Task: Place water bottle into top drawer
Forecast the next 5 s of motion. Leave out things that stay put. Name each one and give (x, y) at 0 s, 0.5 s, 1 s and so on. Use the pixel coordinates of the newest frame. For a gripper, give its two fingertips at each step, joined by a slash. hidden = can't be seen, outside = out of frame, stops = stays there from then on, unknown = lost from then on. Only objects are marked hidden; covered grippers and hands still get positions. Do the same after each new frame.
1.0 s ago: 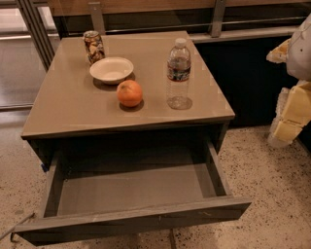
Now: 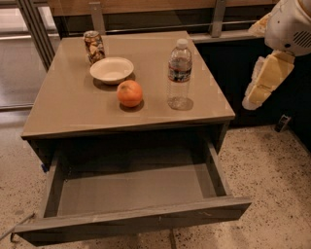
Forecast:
clear plastic water bottle: (179, 76) (179, 76) (179, 76) (179, 76) (179, 76) (179, 76) (179, 76) (177, 73) (178, 73) (175, 78) (171, 86)
robot gripper: (248, 106)/(250, 31) (220, 81)/(228, 20) (200, 66)/(212, 17) (190, 65)/(203, 23) (183, 69)/(195, 31) (177, 76)/(189, 38) (170, 79)/(182, 43) (168, 72)/(174, 53) (168, 72)/(173, 53) (164, 76)/(170, 55) (158, 85)/(166, 59)

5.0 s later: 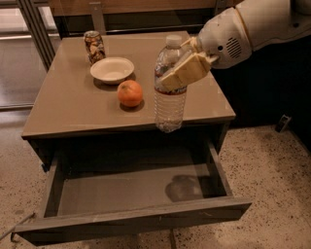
clear plastic water bottle: (171, 86) (168, 91) (172, 118) (175, 155) (173, 164) (171, 167) (169, 171) (167, 174) stops
robot gripper: (158, 85)/(166, 59) (157, 92)/(164, 66) (161, 122)/(167, 94) (165, 160)/(169, 133) (163, 169)/(167, 142) (161, 173)/(165, 146) (160, 176)/(162, 151) (158, 179)/(161, 155) stops

